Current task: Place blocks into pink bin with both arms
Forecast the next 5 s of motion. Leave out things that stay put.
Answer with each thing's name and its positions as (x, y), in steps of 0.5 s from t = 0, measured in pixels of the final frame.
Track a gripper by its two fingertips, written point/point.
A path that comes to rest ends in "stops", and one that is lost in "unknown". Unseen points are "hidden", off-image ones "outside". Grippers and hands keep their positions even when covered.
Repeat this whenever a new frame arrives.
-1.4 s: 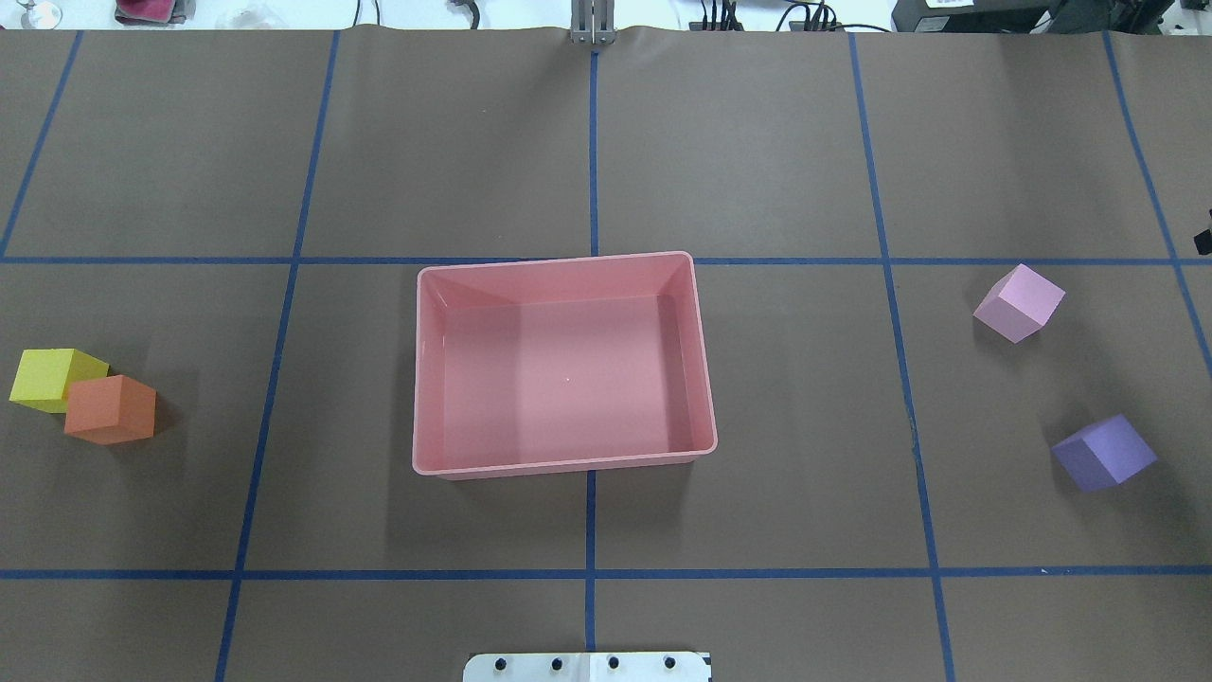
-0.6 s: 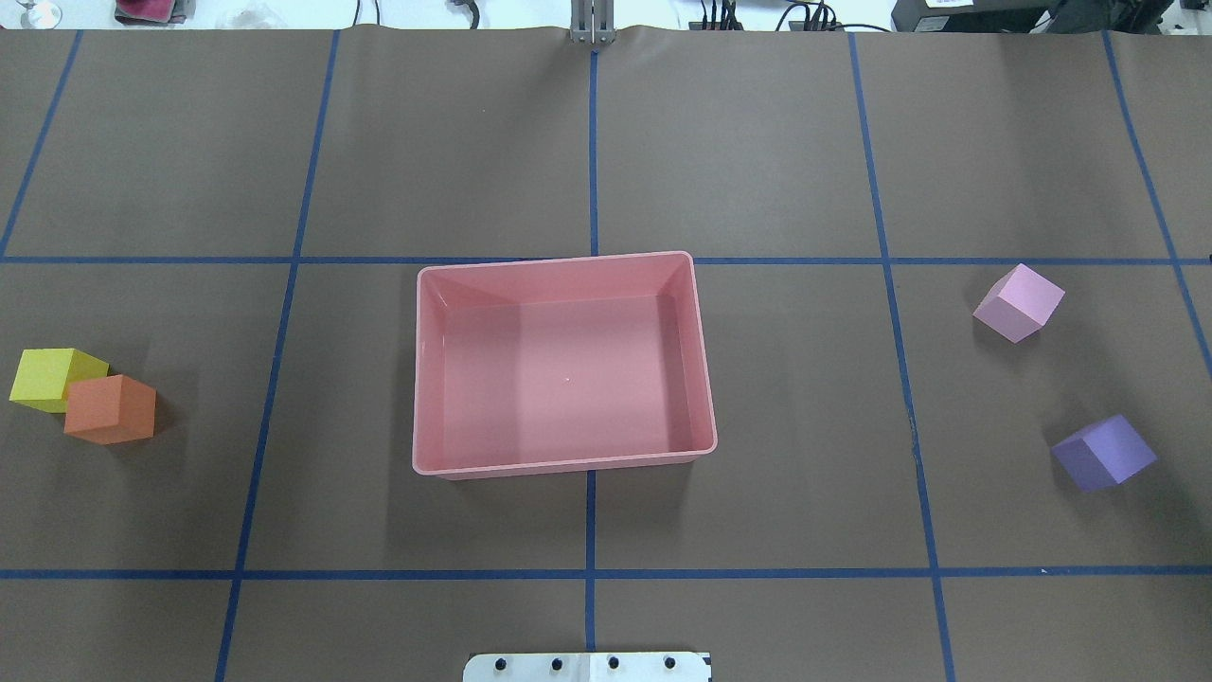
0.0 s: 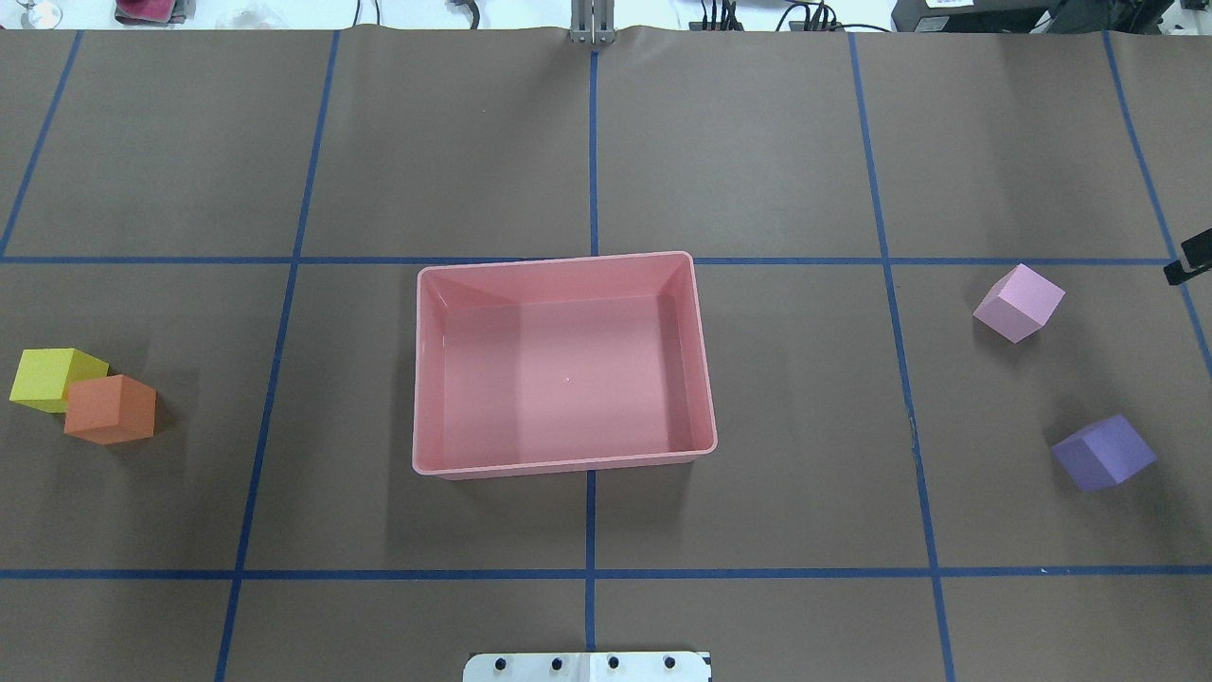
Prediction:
purple block: (1104, 453) (1104, 453) (1104, 453) (1104, 453) (1104, 453) (1084, 437) (1013, 393) (891, 384) (769, 375) (681, 386) (653, 404)
orange block: (110, 409) (110, 409) (110, 409) (110, 409) (110, 409) (110, 409) (110, 409) (110, 409) (110, 409) (112, 409) (134, 411)
robot's left gripper: outside outside outside outside outside outside outside/(21, 349) outside/(52, 378) outside/(71, 369) (10, 370)/(74, 366) (32, 373)/(71, 370)
robot's right gripper: (1171, 279)/outside (1120, 343)/(1182, 332) (1112, 429)/(1166, 402) (1100, 448)/(1152, 420) (1089, 461)/(1138, 431) (1082, 454)/(1115, 436) (1002, 386)/(1039, 375) (830, 306)/(875, 307) (706, 321)/(756, 324) (655, 379)/(706, 381) (611, 412)/(661, 414)

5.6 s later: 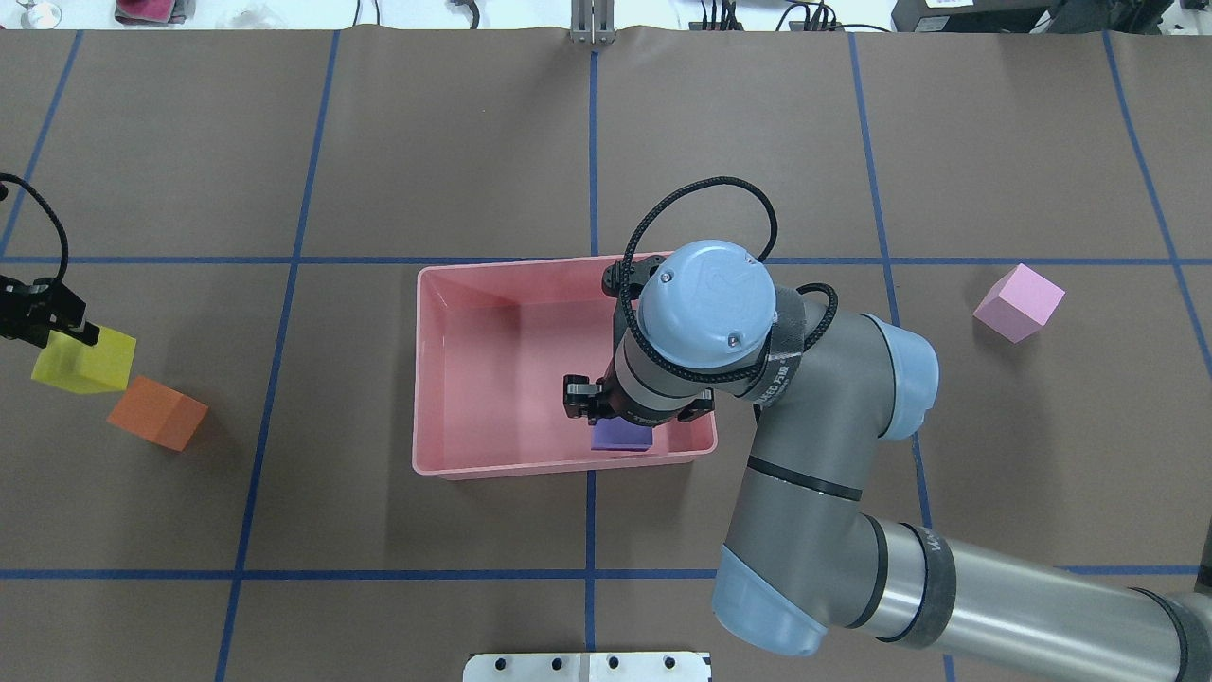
yellow block: (83, 358) (204, 281) (396, 362) (507, 413) (538, 427) (542, 417) stops
pink block: (1019, 303) (1019, 303) (1019, 303) (1019, 303) (1019, 303) (1019, 303) (1018, 303) (1010, 301) (940, 259) (833, 256) (719, 309)
robot's left gripper: (53, 344)/(90, 340) (161, 258)/(201, 245) (375, 347)/(416, 332) (485, 405)/(524, 393) (512, 419)/(549, 409) (483, 392)/(559, 370) (472, 366)/(548, 342) (424, 322)/(504, 299) (232, 334)/(316, 340) (140, 370)/(210, 400) (127, 383)/(188, 418)
robot's right gripper: (596, 420)/(646, 421) (601, 381)/(680, 387) (767, 269)/(844, 275) (911, 246)/(981, 231) (970, 258)/(1042, 250) (1004, 277)/(1078, 298) (1001, 273)/(1064, 306) (988, 283)/(1035, 311) (938, 251)/(980, 276) (807, 232)/(854, 256) (687, 292)/(736, 311)

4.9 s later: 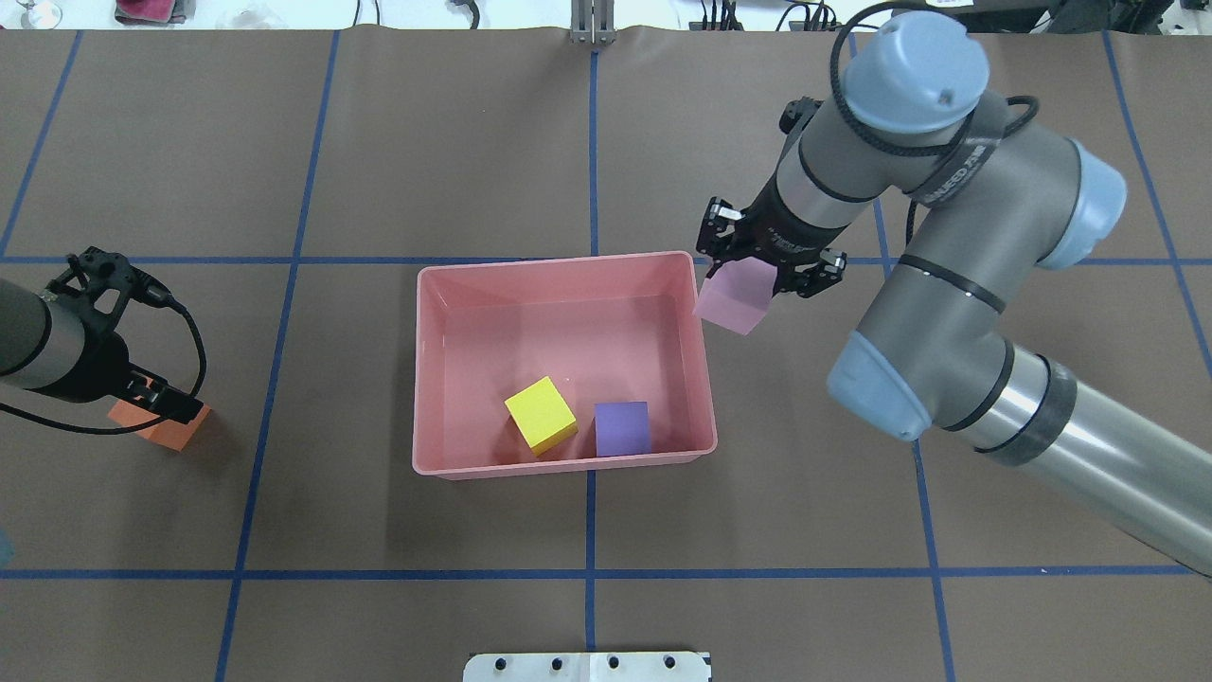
pink block: (737, 294) (669, 352) (632, 383) (623, 389) (621, 378) stops
orange block: (159, 413) (159, 413) (159, 413) (159, 413) (162, 413) (207, 385) (288, 353) (375, 344) (462, 336) (506, 349) (525, 356)
robot's left gripper: (127, 380)/(191, 414) (127, 389)/(185, 426) (124, 391)/(182, 427) (121, 388)/(180, 423) (130, 393)/(180, 420) (181, 382)/(219, 395) (285, 303)/(330, 300) (413, 302)/(459, 295) (442, 328)/(486, 324) (422, 323)/(497, 315) (296, 279)/(374, 273)
robot's right gripper: (714, 275)/(762, 295) (634, 339)/(684, 353) (612, 369)/(661, 381) (598, 370)/(646, 380) (585, 355)/(659, 373) (706, 289)/(786, 314) (834, 278)/(914, 294) (861, 277)/(941, 290) (862, 279)/(941, 293) (862, 279)/(941, 293) (893, 252)/(973, 267)

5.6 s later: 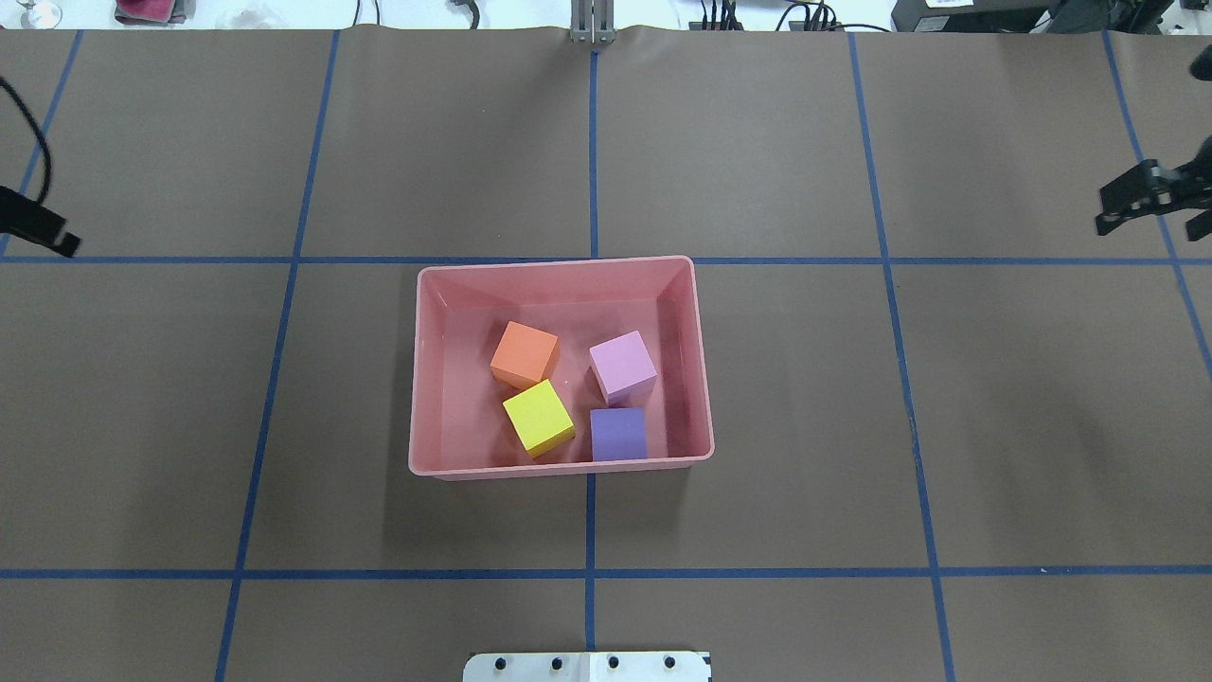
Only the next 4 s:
robot's left gripper: outside/(67, 252) outside outside stops
robot's right gripper: (1100, 229)/(1183, 233) outside outside outside stops

